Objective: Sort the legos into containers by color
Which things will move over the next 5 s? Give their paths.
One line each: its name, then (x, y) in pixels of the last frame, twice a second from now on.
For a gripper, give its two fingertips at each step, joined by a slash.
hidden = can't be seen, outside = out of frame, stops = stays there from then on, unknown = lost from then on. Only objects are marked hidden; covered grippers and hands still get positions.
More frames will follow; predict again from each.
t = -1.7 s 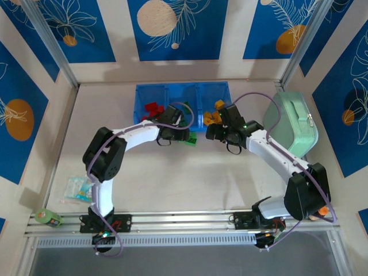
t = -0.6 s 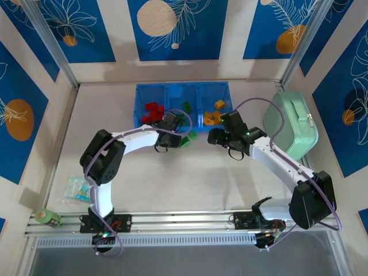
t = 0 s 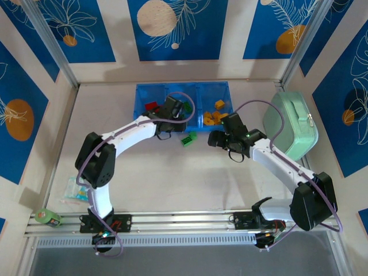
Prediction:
long green lego brick: (187, 141) (187, 141) (187, 141) (187, 141) (187, 141) (187, 142) (186, 145) hidden hidden hidden (176, 104)
robot's left gripper: (174, 124)/(182, 125) (176, 105)/(189, 106) (166, 114)/(180, 115) (151, 136)/(165, 137) (143, 141)/(158, 141) (140, 142)/(155, 142) (140, 141)/(155, 142) (139, 145)/(153, 145) (137, 148)/(151, 147) stops
robot's right gripper: (214, 140)/(231, 144) (213, 142)/(230, 146) (203, 145)/(221, 146) (183, 145)/(203, 145) (182, 145)/(198, 147) (183, 141)/(194, 142) (183, 145)/(193, 145) (180, 127)/(190, 127) (177, 109)/(193, 108) (181, 120)/(197, 118) (189, 134)/(201, 134)

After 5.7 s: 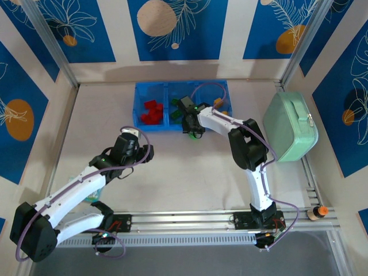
small green lego brick: (193, 136) (191, 136) (191, 140) (191, 140) hidden hidden (187, 113) hidden hidden (189, 112) (189, 112)
robot's left gripper: (135, 149)/(149, 148) (135, 149)/(149, 149) (134, 149)/(148, 149) (134, 150)/(148, 150) (134, 150)/(148, 150) (133, 150)/(147, 149) (132, 150)/(146, 150) (131, 150)/(145, 150) (125, 147)/(141, 147) (109, 141)/(131, 141) (99, 144)/(122, 144)
robot's right gripper: (189, 130)/(198, 130) (190, 131)/(195, 131) (188, 135)/(198, 134) (189, 140)/(198, 140) (187, 139)/(193, 138) (180, 110)/(186, 109) (186, 110)/(193, 109) (185, 114)/(198, 112) (192, 113)/(209, 111) (218, 130)/(236, 130) (232, 149)/(255, 148)

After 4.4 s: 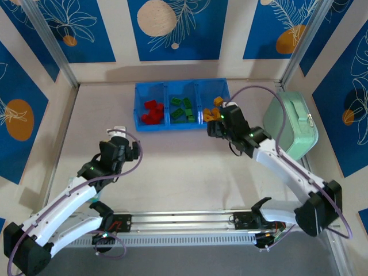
robot's left gripper: (111, 142)/(133, 142) (100, 144)/(123, 143) (93, 149)/(116, 146) (92, 155)/(115, 151) (91, 152)/(114, 147) (91, 149)/(113, 143) (92, 145)/(113, 139) (94, 141)/(115, 135) (90, 142)/(110, 135) (93, 140)/(114, 134) (106, 135)/(128, 135)
robot's right gripper: (213, 125)/(231, 124) (231, 150)/(253, 148) (236, 151)/(259, 151) (239, 151)/(261, 152) (240, 147)/(261, 149) (240, 139)/(261, 141) (241, 134)/(262, 137) (244, 131)/(265, 134) (244, 130)/(265, 134) (233, 131)/(254, 131) (233, 131)/(254, 130)

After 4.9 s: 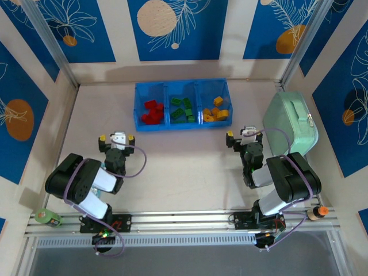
robot's right gripper: (233, 131)/(253, 130) (234, 129)/(254, 128) (239, 125)/(259, 127) (238, 127)/(257, 128) (232, 130)/(250, 129) stops

